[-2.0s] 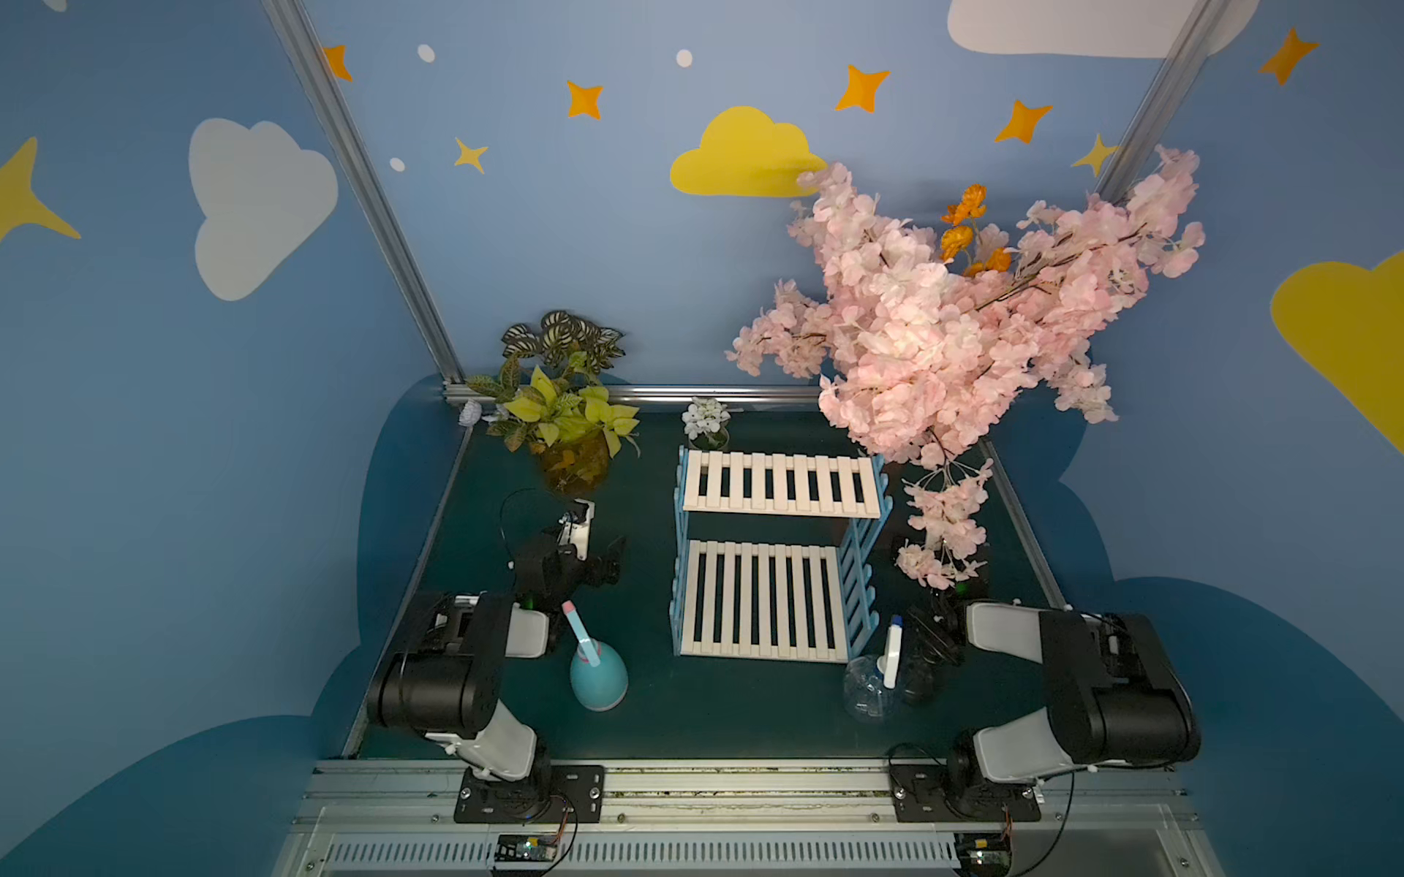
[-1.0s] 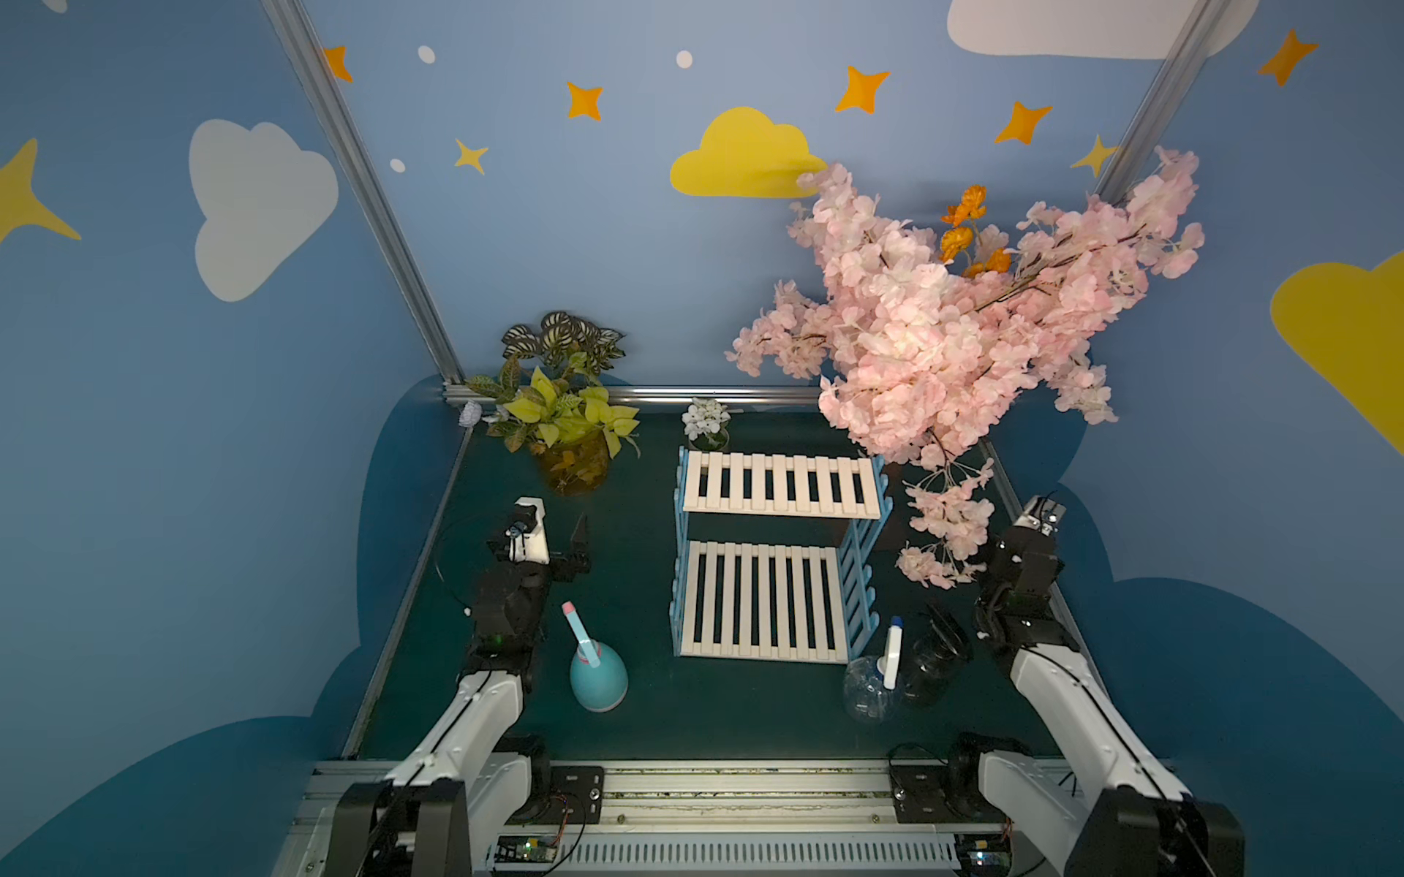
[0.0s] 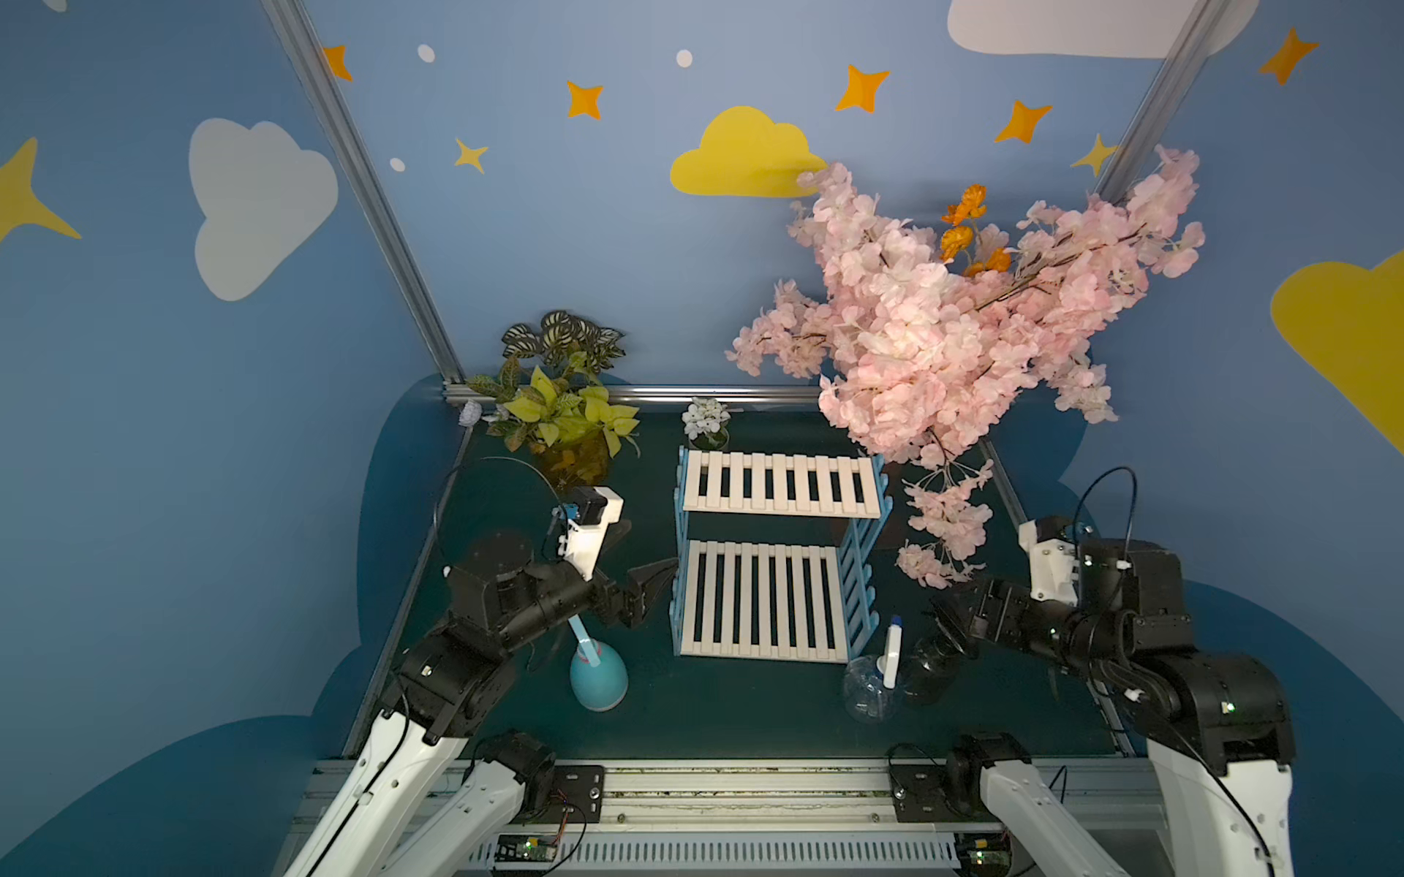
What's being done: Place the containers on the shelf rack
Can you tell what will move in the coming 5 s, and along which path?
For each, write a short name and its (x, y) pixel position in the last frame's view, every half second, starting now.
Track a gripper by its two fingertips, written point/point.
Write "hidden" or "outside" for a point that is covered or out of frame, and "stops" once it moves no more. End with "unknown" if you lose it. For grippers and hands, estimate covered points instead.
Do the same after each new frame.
clear spray bottle with white nozzle: (873, 677) (873, 677) (873, 677) (880, 684) (869, 707) (831, 710) (785, 653) (739, 596) (724, 583) stops
left gripper: (676, 561)/(645, 605) (688, 579)/(653, 621) (699, 597)/(660, 637) (706, 607)/(665, 647) (704, 605)/(663, 645) (697, 604)/(658, 646) (691, 612)/(651, 654) stops
right gripper: (930, 592)/(939, 631) (907, 612)/(922, 646) (885, 632)/(905, 660) (875, 653)/(897, 667) (874, 674)/(895, 687) (841, 673)/(864, 690) (784, 624)/(807, 639) (726, 574)/(750, 588) (713, 561)/(737, 572) stops

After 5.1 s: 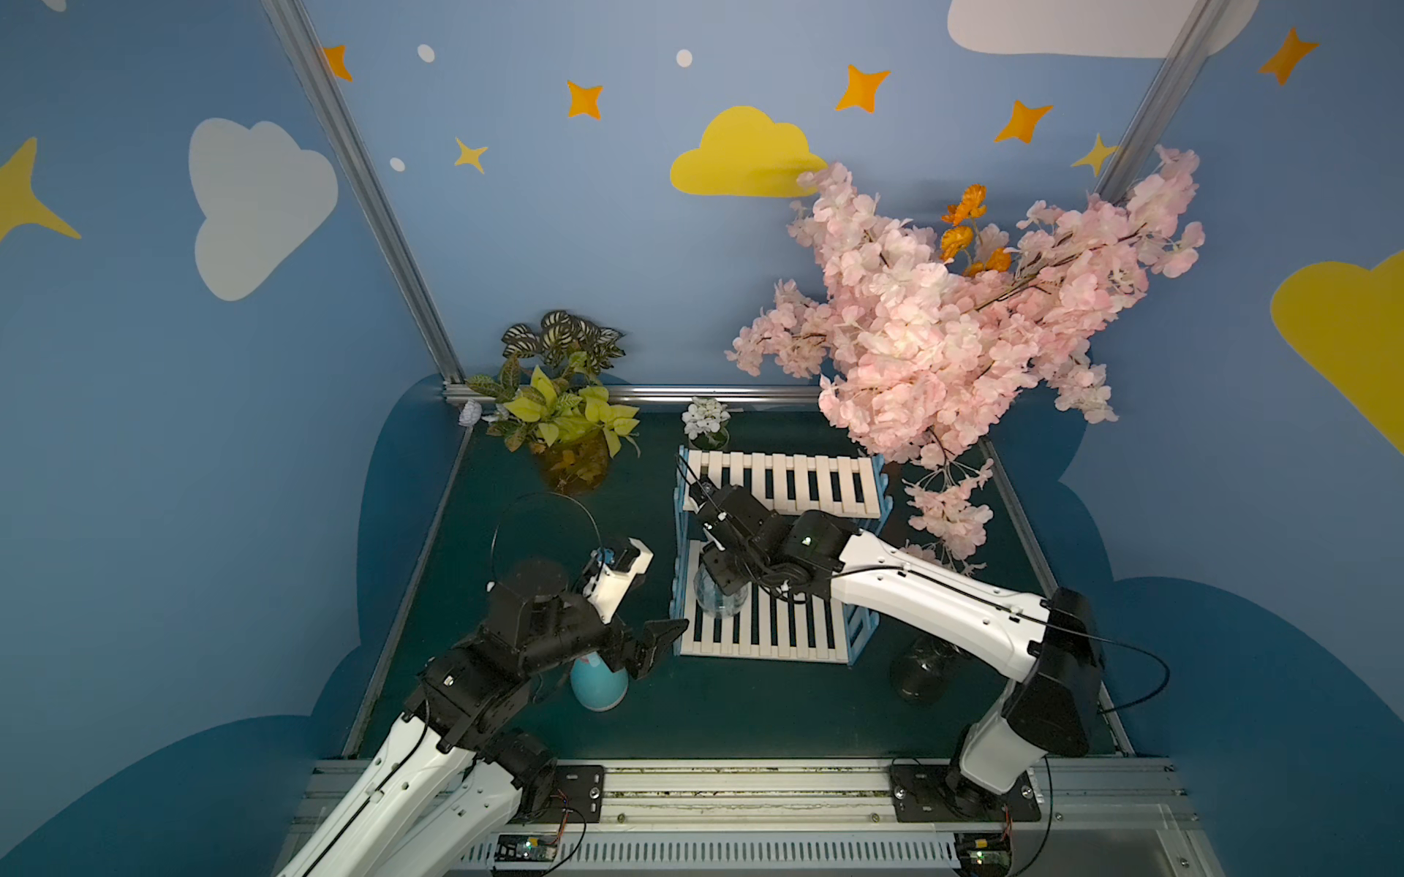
teal spray bottle with pink nozzle: (594, 667) (594, 667) (594, 667) (594, 667) (594, 667) (594, 667) (594, 665) (594, 663) (597, 664) (604, 664) (655, 685)
left gripper: (689, 623)/(649, 664) (675, 616)/(638, 663) (661, 610)/(627, 661) (640, 609)/(612, 663) (592, 631)/(581, 676) (607, 628)/(595, 665) (607, 627)/(593, 656) (600, 627)/(585, 648) (599, 629)/(581, 645) (599, 631)/(583, 650) (655, 650)/(635, 667)
right gripper: (702, 559)/(739, 577) (729, 575)/(764, 602) (755, 590)/(789, 627) (784, 603)/(815, 648) (822, 605)/(845, 653) (799, 609)/(826, 655) (789, 610)/(819, 656) (786, 611)/(817, 658) (781, 616)/(812, 660) (785, 616)/(814, 660) (795, 617)/(824, 662)

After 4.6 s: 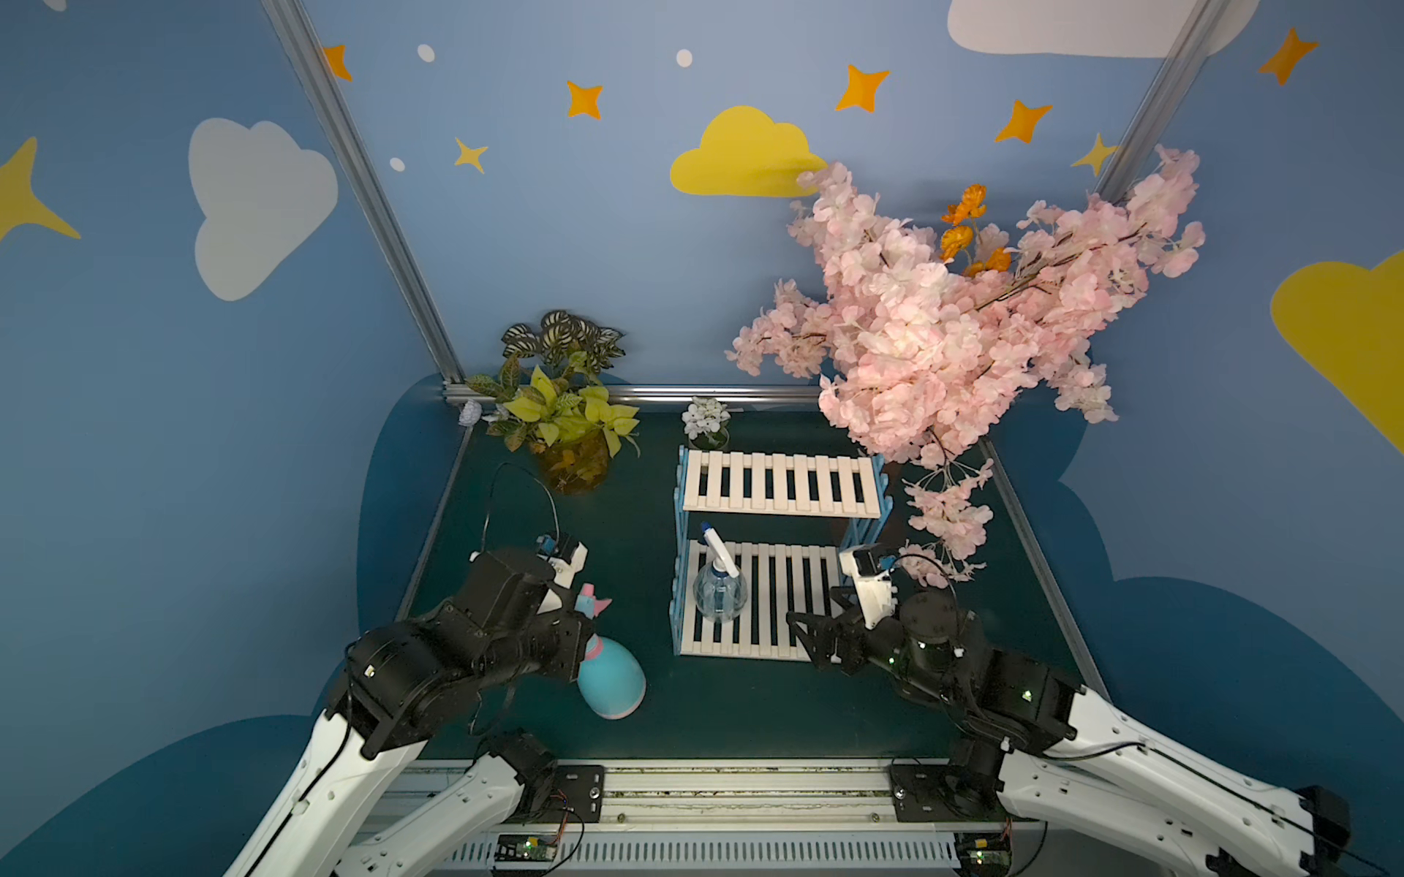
teal spray bottle with pink nozzle: (606, 664) (667, 690) (728, 715) (779, 643) (791, 598) (777, 585) (772, 577) (768, 570) stops
left gripper: (599, 631)/(584, 651) (669, 654)/(648, 671) (739, 677)/(713, 691) (798, 613)/(773, 631) (813, 573)/(788, 586) (800, 561)/(774, 571) (794, 553)/(768, 563) (788, 546)/(761, 555) (785, 544)/(759, 553) (783, 542)/(757, 550) (794, 550)/(750, 548)
right gripper: (785, 616)/(814, 660) (797, 617)/(826, 662) (810, 618)/(838, 664) (853, 618)/(875, 667) stops

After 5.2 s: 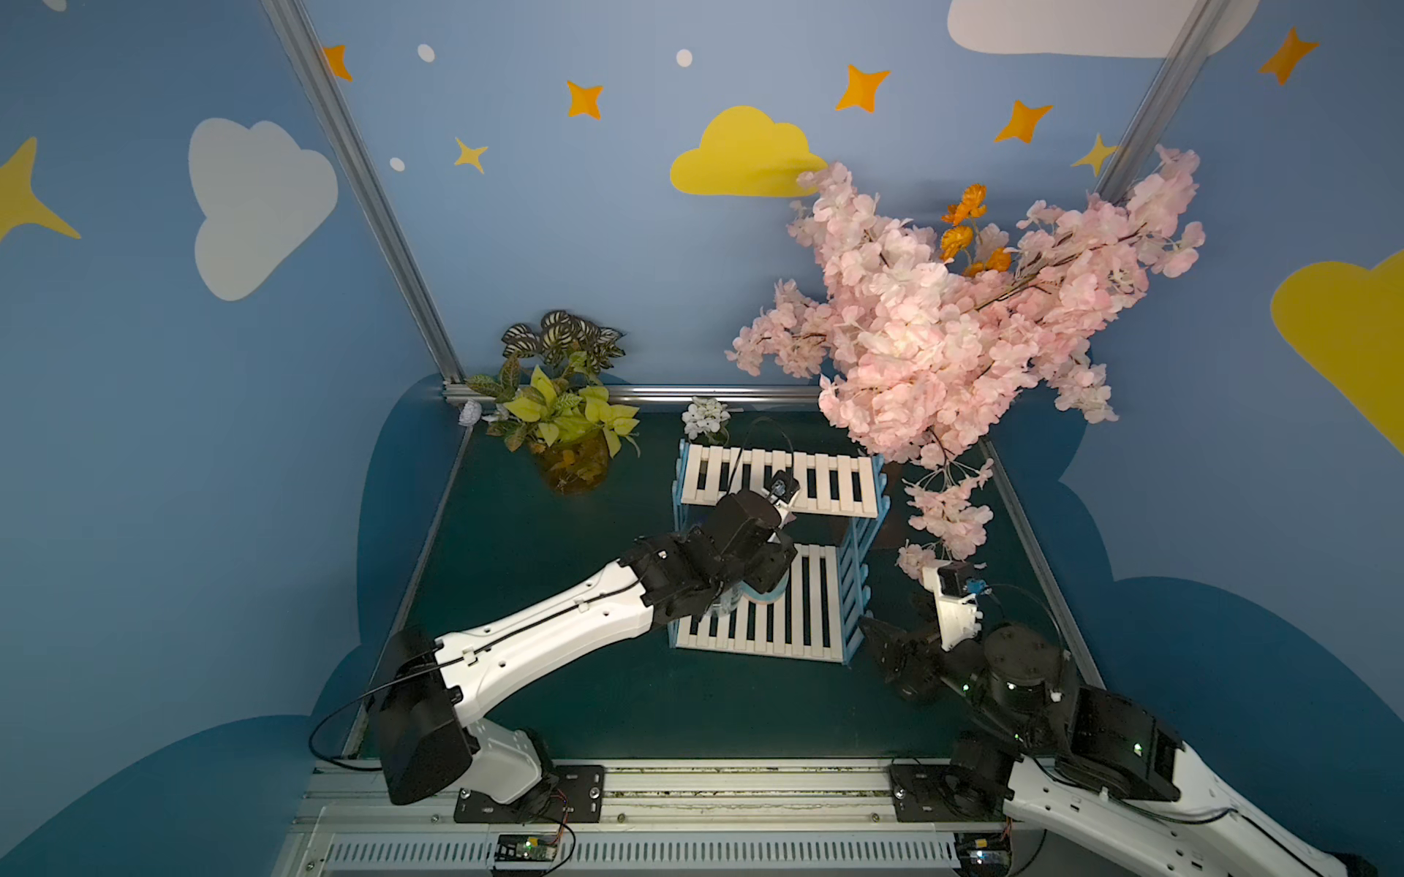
dark smoky spray bottle: (926, 660) (926, 660) (926, 660) (926, 660) (926, 660) (926, 660) (928, 668) (912, 681) (891, 699) (870, 712) (854, 666)
left gripper: (794, 555)/(750, 559) (777, 570)/(737, 608) (719, 580)/(680, 623) (663, 571)/(631, 613) (654, 580)/(623, 623) stops
right gripper: (862, 620)/(886, 669) (864, 619)/(888, 669) (897, 607)/(917, 657) (904, 590)/(921, 638) (919, 599)/(929, 645) (923, 618)/(942, 651) (931, 630)/(949, 651) (918, 643)/(937, 663) (898, 659)/(919, 678) (878, 670)/(900, 690) (858, 631)/(880, 651)

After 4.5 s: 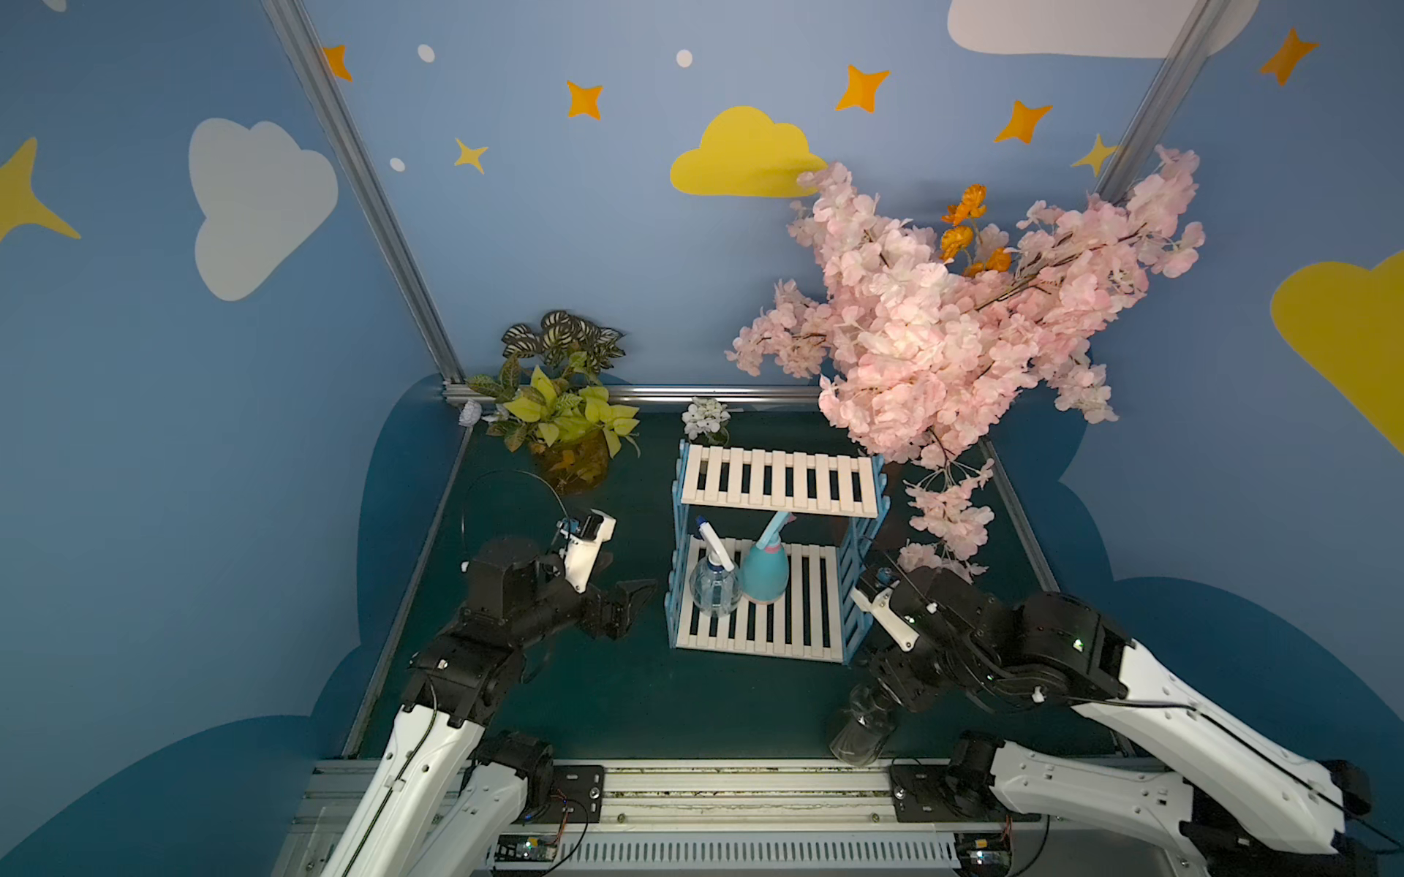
dark smoky spray bottle: (871, 715) (855, 669) (840, 624) (827, 587) (825, 583) (824, 579) stops
right gripper: (880, 673)/(902, 693) (859, 634)/(881, 654) (839, 595)/(861, 615) (822, 563)/(844, 583) (821, 560)/(843, 579) (819, 557)/(841, 576) (817, 555)/(839, 574) (814, 553)/(836, 573) (812, 553)/(836, 572) (809, 551)/(839, 578) (814, 557)/(845, 597)

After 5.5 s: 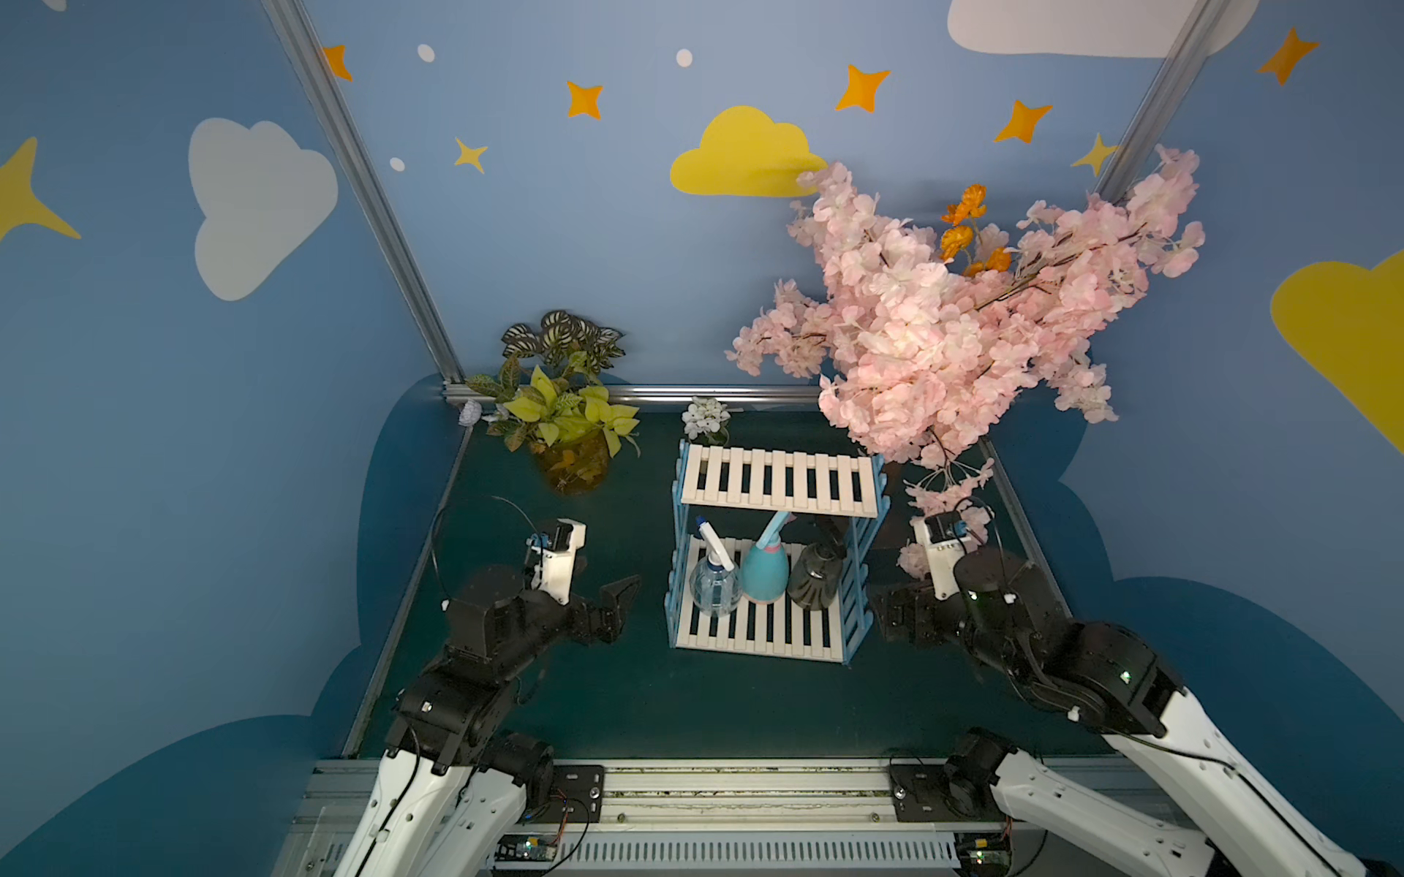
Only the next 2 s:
left gripper: (636, 579)/(614, 629) (625, 546)/(614, 590) (606, 550)/(605, 591) (594, 551)/(599, 589) (615, 541)/(612, 577)
right gripper: (867, 592)/(888, 636) (917, 572)/(917, 612) (955, 565)/(951, 602) (977, 564)/(972, 599) (936, 587)/(939, 620)

